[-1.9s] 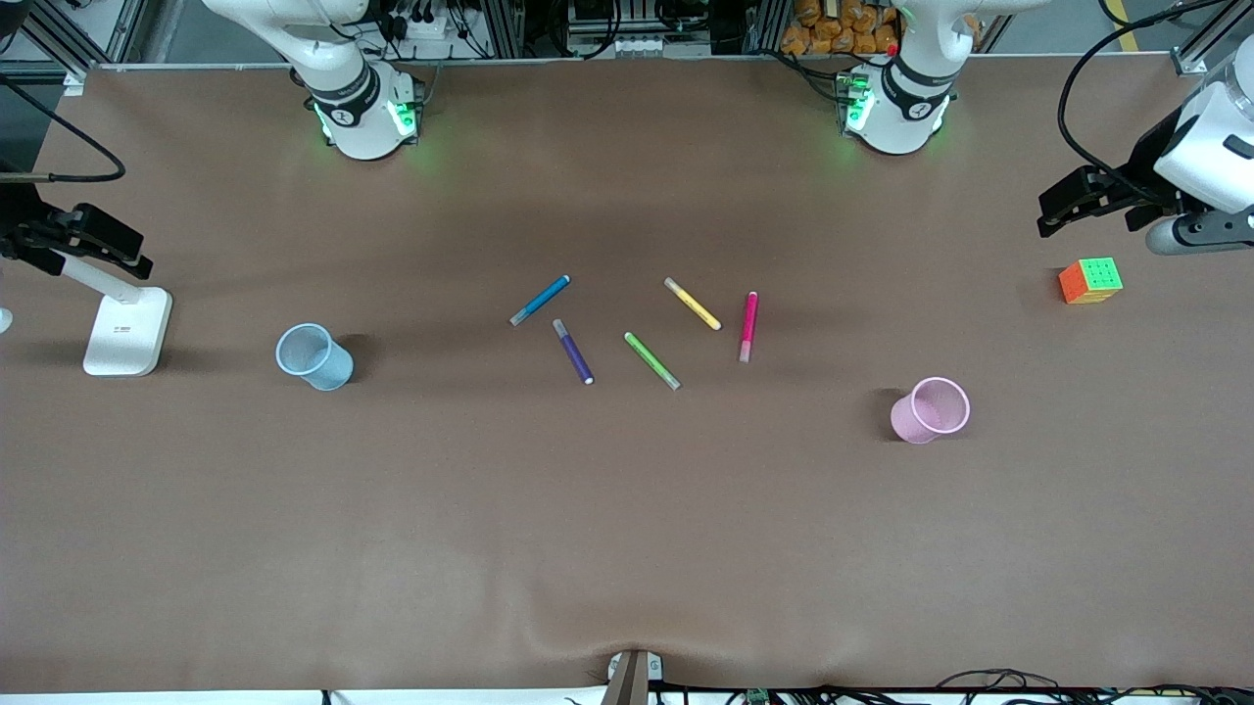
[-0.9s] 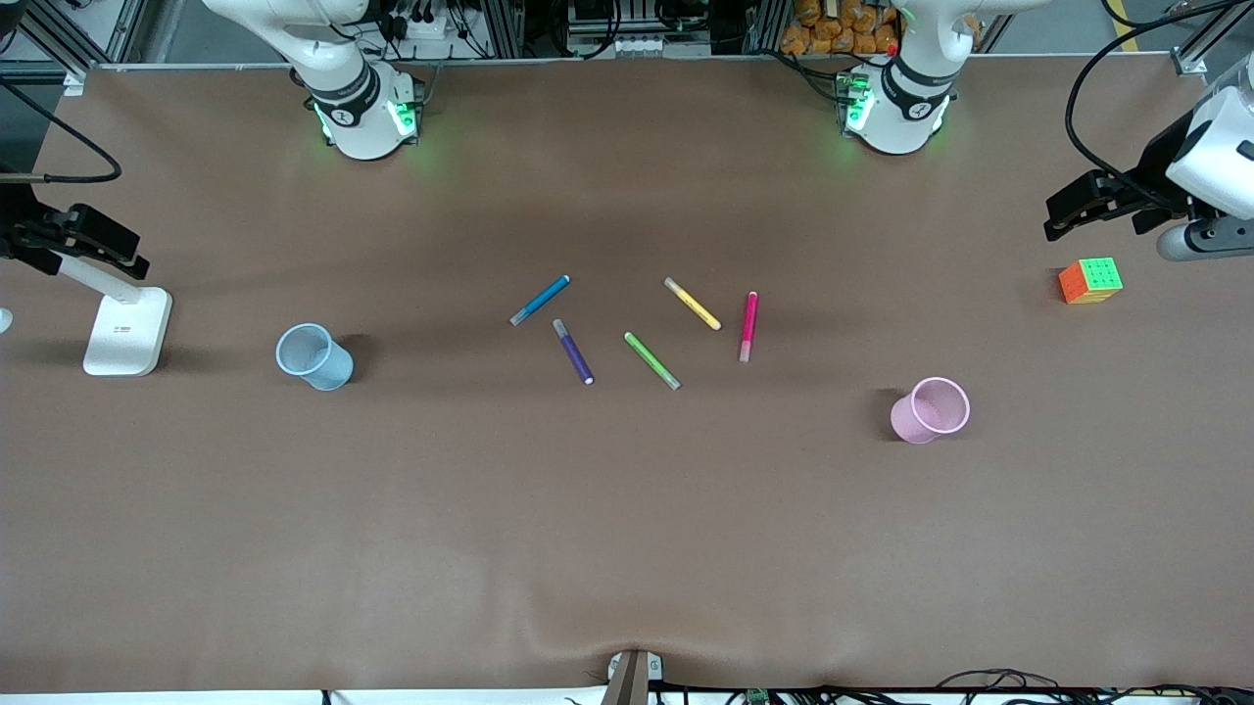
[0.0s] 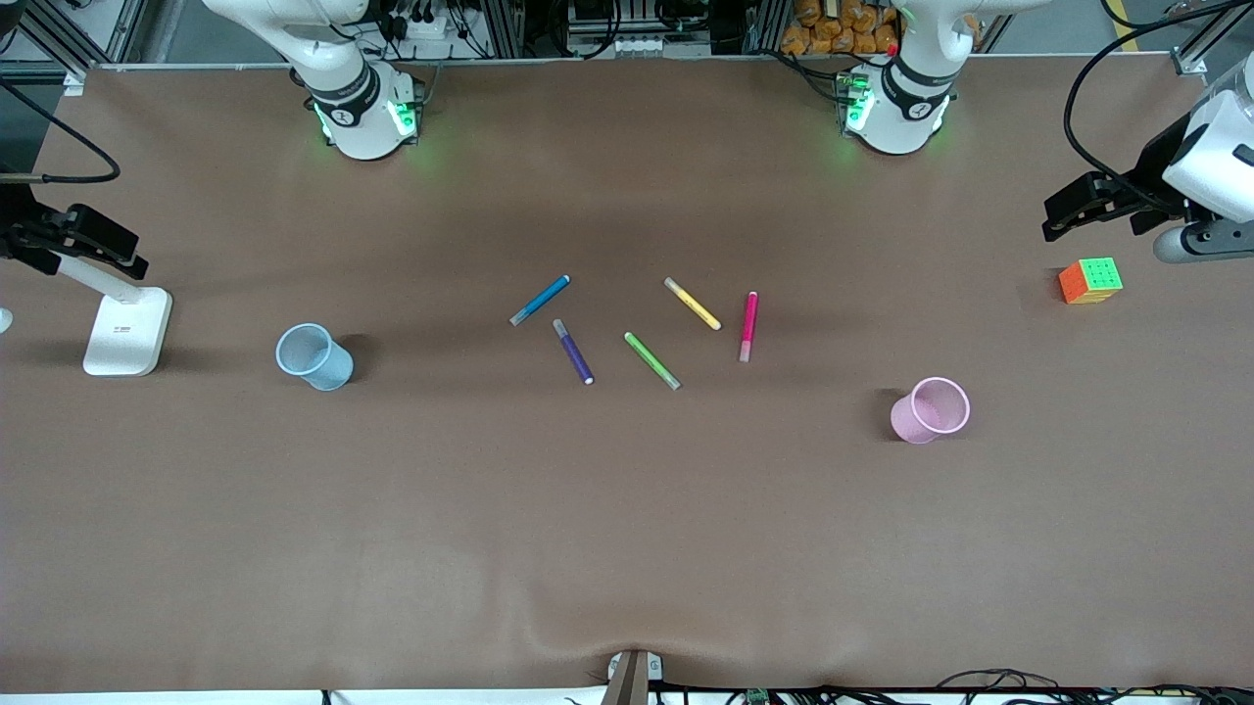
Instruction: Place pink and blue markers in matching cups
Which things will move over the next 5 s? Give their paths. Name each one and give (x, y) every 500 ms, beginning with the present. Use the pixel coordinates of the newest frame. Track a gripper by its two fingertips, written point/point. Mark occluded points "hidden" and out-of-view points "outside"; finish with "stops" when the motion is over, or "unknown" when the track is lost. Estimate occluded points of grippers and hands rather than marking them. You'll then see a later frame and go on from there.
robot's left gripper: (1051, 238)/(1133, 231) (1049, 239)/(1130, 231) (1037, 242)/(1119, 236) (1009, 251)/(1088, 247) (913, 286)/(985, 289) (784, 317)/(846, 317) (734, 334)/(788, 336) (728, 342)/(766, 345) (736, 340)/(758, 342) (742, 348)/(751, 349) (753, 363)/(762, 364)
robot's right gripper: (61, 268)/(142, 272) (59, 268)/(141, 272) (57, 268)/(139, 272) (56, 268)/(138, 272) (56, 268)/(137, 273) (57, 269)/(138, 274) (69, 281)/(148, 286) (100, 309)/(175, 314) (160, 327)/(227, 335) (269, 288)/(331, 315) (379, 274)/(428, 314)

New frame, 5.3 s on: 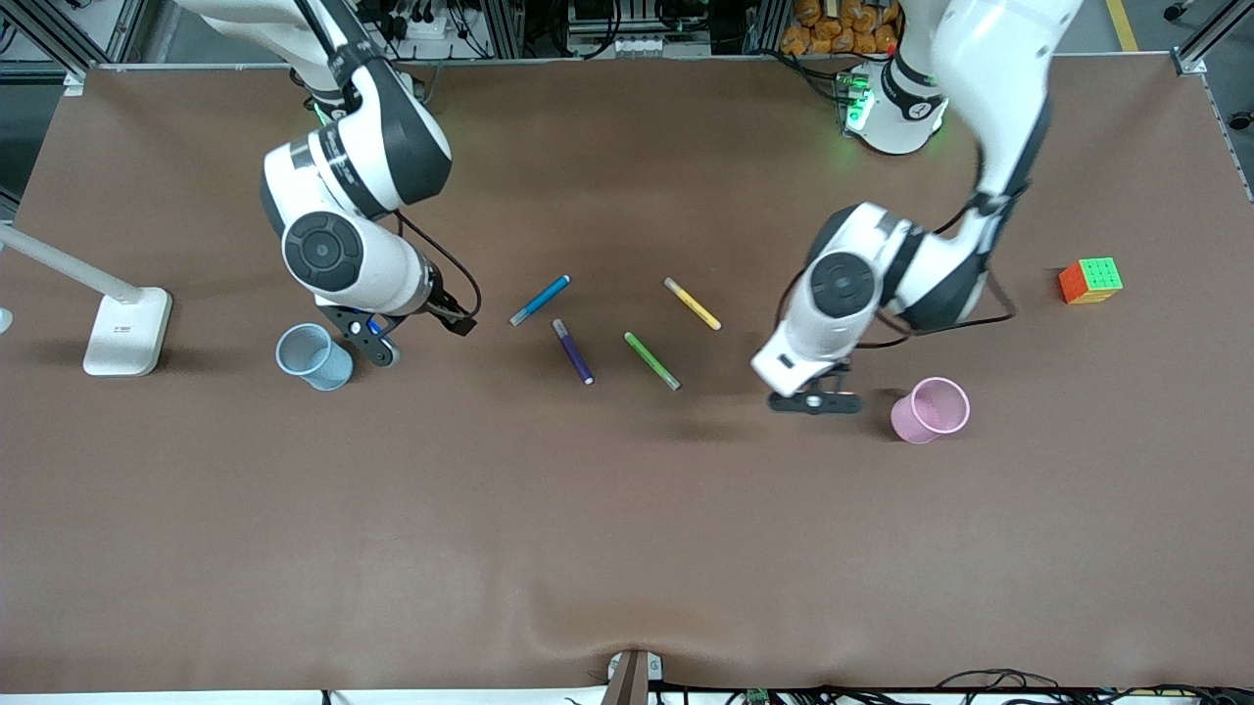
pink marker: hidden (899, 370) (919, 381) (946, 386) (961, 390) hidden hidden hidden (962, 411) stops
blue marker: (541, 300) (541, 300) (541, 300) (541, 300) (542, 301) (530, 296) (465, 323) (384, 362) (302, 401) (292, 403) (291, 399)
robot's left gripper: (791, 379)/(802, 379) (884, 395)/(895, 394) (939, 409)/(949, 403) (977, 408)/(985, 400) (1004, 407)/(1011, 397) (993, 412)/(998, 402) (1000, 417)/(1005, 406) (995, 416)/(999, 406) (983, 416)/(986, 406) (976, 412)/(979, 402) (968, 421)/(976, 394)
robot's right gripper: (423, 275)/(465, 316) (485, 281)/(517, 320) (506, 289)/(531, 321) (518, 299)/(536, 323) (525, 309)/(530, 316) (518, 306)/(522, 312) (467, 306)/(474, 312) (391, 351)/(401, 354) (289, 421)/(301, 420) (276, 428)/(287, 426) (281, 415)/(291, 414)

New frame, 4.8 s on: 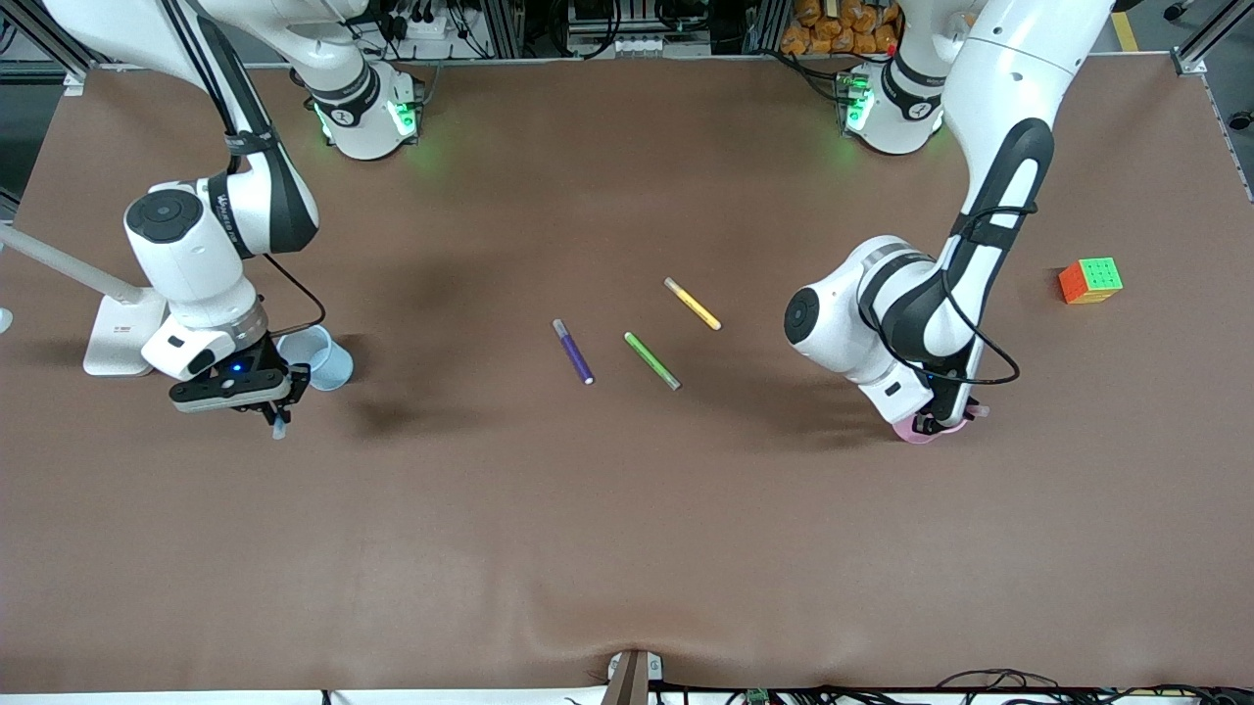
blue marker: (288, 403) (298, 390) (299, 381) (306, 372) (312, 365) stops
robot's left gripper: (971, 415)/(975, 402) (961, 431)/(976, 379) (968, 444)/(989, 386) (971, 446)/(993, 387) (971, 443)/(997, 384) (988, 436)/(1019, 375) (997, 423)/(1037, 364) (995, 378)/(1048, 324) (979, 333)/(1043, 290) (1000, 294)/(1076, 267) (1038, 276)/(1119, 261)
robot's right gripper: (273, 422)/(283, 420) (281, 407)/(292, 405) (279, 395)/(289, 394) (272, 392)/(303, 389) (227, 410)/(292, 406) (207, 416)/(268, 425) (121, 388)/(184, 389) (103, 343)/(185, 335) (83, 304)/(169, 293) (94, 260)/(173, 252) (55, 252)/(143, 244)

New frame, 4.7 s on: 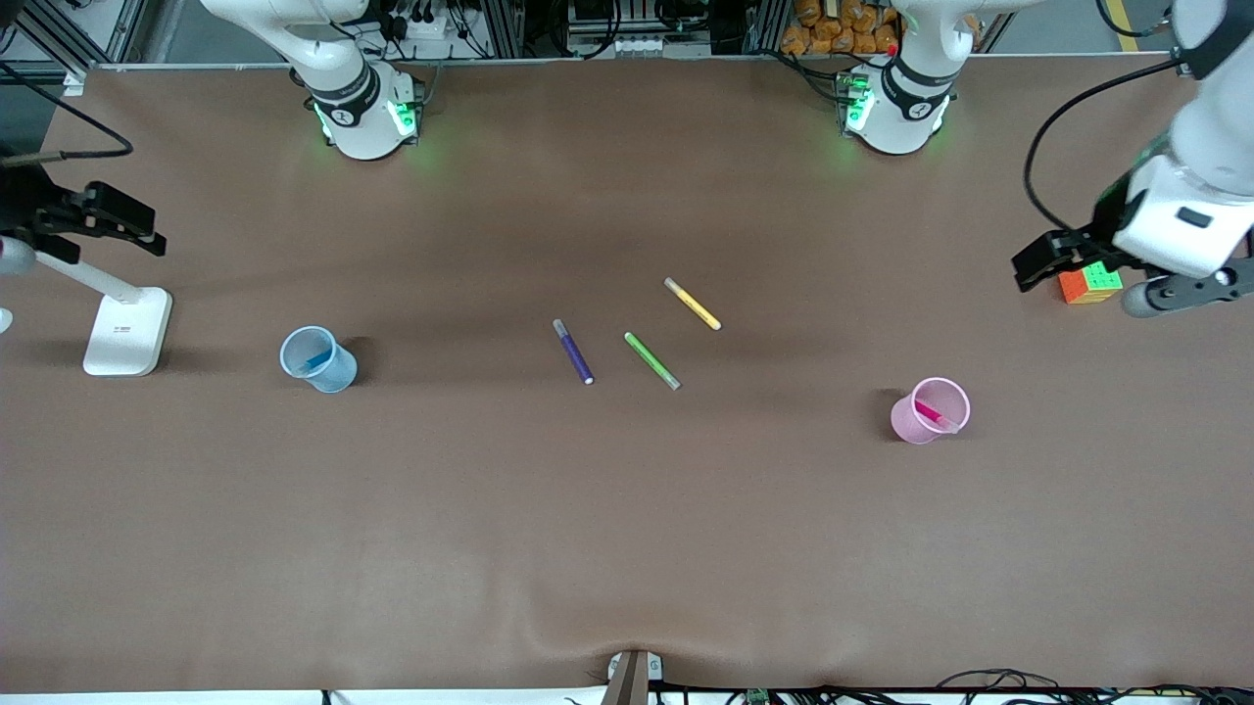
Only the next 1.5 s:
robot's left gripper: (1026, 288)/(1105, 269) (1057, 270)/(1140, 257) (1075, 244)/(1158, 238) (1077, 224)/(1161, 218)
robot's right gripper: (81, 256)/(161, 248) (54, 253)/(141, 245) stops

